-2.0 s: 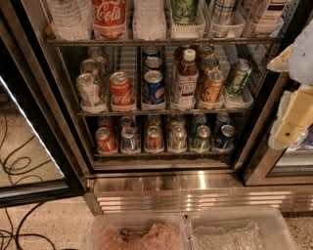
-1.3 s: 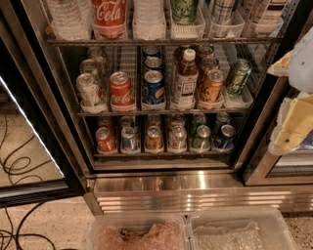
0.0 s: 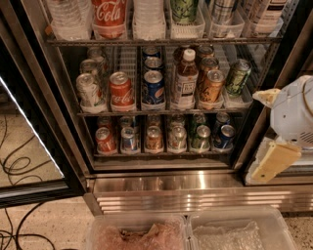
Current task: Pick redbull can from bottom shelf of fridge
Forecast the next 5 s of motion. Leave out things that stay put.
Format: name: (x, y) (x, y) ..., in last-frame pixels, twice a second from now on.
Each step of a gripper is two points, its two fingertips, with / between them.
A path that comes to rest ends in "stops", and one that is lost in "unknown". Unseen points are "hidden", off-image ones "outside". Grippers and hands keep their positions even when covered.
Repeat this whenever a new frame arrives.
robot gripper with yellow fingers: (253, 96)/(248, 181) (234, 118)/(217, 201) (217, 130)/(191, 209) (206, 135)/(174, 211) (205, 138)/(172, 213) (192, 157)/(156, 226) (188, 164)/(150, 231) (183, 170)/(141, 232) (179, 173)/(135, 231) (176, 173)/(130, 229) (178, 179)/(134, 231)

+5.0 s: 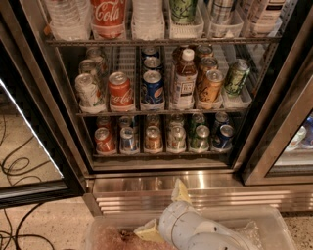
robot gripper with yellow fingers: (178, 179)/(134, 231) (178, 174)/(133, 224) (176, 178)/(129, 225) (173, 175)/(127, 219) (171, 172)/(125, 214) (167, 167)/(123, 207) (159, 160)/(119, 196) (158, 163)/(115, 197) (155, 161)/(111, 195) (152, 158)/(108, 190) (150, 154)/(105, 185)

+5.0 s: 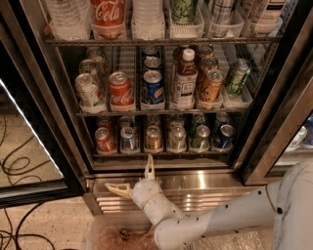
robot gripper with yellow fingers: (150, 154)/(105, 185) (146, 148)/(102, 178) (142, 143)/(98, 171) (142, 143)/(102, 168) (141, 143)/(105, 164) (141, 143)/(107, 161) (140, 143)/(108, 161) (139, 142)/(110, 159) (141, 139)/(111, 156) (142, 136)/(112, 153) (140, 133)/(111, 147)

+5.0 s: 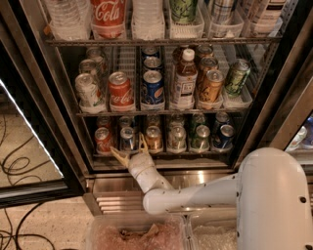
blue and silver Red Bull can: (129, 140) (129, 140) (129, 140) (129, 139) (129, 139) (126, 136) (126, 135) (126, 136) (125, 144) (124, 156) (123, 168)
blue and silver Red Bull can: (127, 128) (127, 128) (127, 128) (127, 128) (127, 128) (127, 128) (127, 128) (127, 130) (127, 133) (127, 136) (127, 139)
robot gripper with yellow fingers: (140, 133)/(111, 147) (139, 134)/(115, 144) (136, 135)/(120, 141) (136, 135)/(120, 141) (136, 134)/(119, 140) (134, 131)/(117, 139) (134, 129)/(116, 137) (134, 130)/(117, 139) (133, 138)/(116, 149) (132, 150)/(116, 163) (130, 162)/(115, 176)

